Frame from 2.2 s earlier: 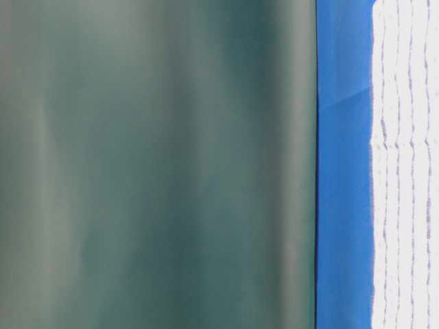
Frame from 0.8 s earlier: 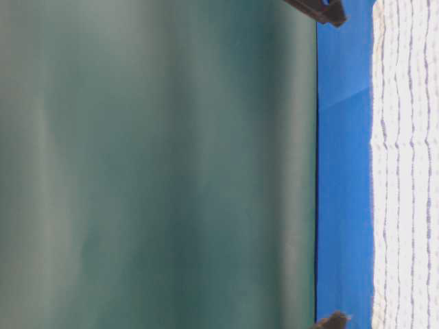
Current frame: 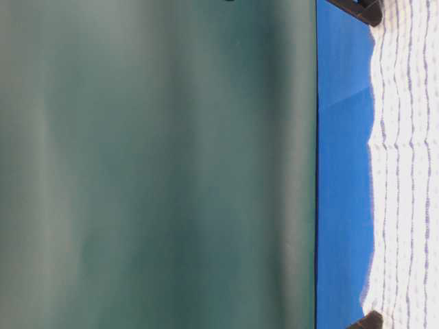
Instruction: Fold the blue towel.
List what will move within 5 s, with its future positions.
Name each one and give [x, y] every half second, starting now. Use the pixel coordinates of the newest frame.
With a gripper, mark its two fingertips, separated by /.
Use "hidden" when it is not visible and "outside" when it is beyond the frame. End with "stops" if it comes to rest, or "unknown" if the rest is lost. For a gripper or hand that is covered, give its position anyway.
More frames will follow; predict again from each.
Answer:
white towel with blue stripes: [405, 164] [405, 164] [403, 164] [409, 176] [416, 188] [423, 167] [432, 153] [437, 151] [437, 151] [437, 152] [424, 161]
right gripper: [375, 25]/[380, 21] [370, 26]/[375, 21] [353, 27]/[358, 22] outside outside outside outside outside outside outside outside

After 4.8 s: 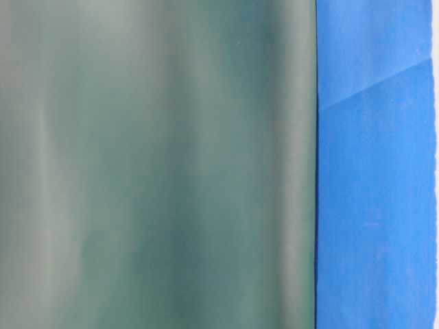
white towel with blue stripes: [436, 154] [404, 171] [389, 168] [371, 150] [364, 103] [351, 55] [352, 59] [367, 89] [381, 118] [391, 144] [394, 154]
left gripper: outside outside outside [314, 174]/[322, 180] [316, 96]/[325, 102] [308, 18]/[318, 20] [325, 18]/[336, 20] [363, 48]/[375, 52] [401, 78]/[415, 84] [371, 139]/[385, 147] [313, 194]/[325, 201]
right gripper: outside outside outside [257, 90]/[263, 85] [245, 94]/[250, 90] [238, 94]/[243, 90] [249, 108]/[254, 104] [266, 134]/[271, 129] [284, 160]/[288, 155] [289, 170]/[295, 165] [283, 141]/[289, 136]

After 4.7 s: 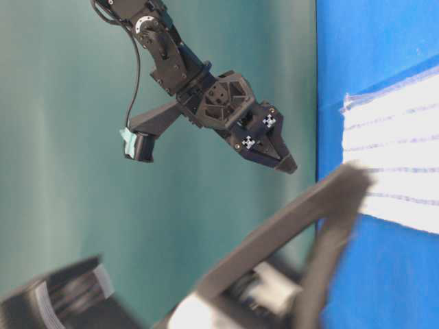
white towel with blue stripes: [394, 154] [394, 154] [394, 154] [394, 154] [394, 154] [394, 154] [393, 153] [390, 153] [386, 153] [384, 153] [378, 151]
left gripper: [353, 166]/[368, 175] [287, 212]/[296, 218] [251, 242]/[258, 247] [271, 227]/[278, 232] [307, 211]/[313, 214] [337, 199]/[343, 202] [348, 196]/[354, 199] [345, 196]/[350, 199] [337, 194]/[342, 198] [332, 196]/[337, 199] [319, 196]/[325, 200]
right gripper: [291, 173]/[296, 168] [278, 120]/[284, 114] [278, 75]/[284, 69] [281, 82]/[287, 77] [313, 105]/[319, 101] [342, 117]/[348, 113] [351, 115]/[356, 110] [343, 115]/[348, 111] [330, 118]/[335, 113] [328, 113]/[333, 109] [318, 97]/[324, 92]

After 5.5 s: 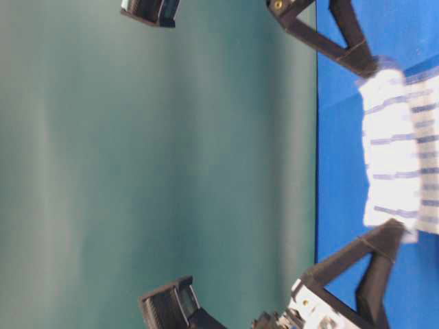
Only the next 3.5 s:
white towel with blue stripes: [403, 149] [420, 148] [424, 149] stops
left gripper: [395, 221]/[403, 226] [438, 241]/[438, 249] [438, 238]/[438, 250] [419, 241]/[424, 266] [338, 262]/[364, 303] outside outside outside
right gripper: [369, 77]/[377, 70] [425, 58]/[438, 50] [438, 61]/[438, 49] [417, 61]/[422, 40] [328, 58]/[353, 25] outside outside outside

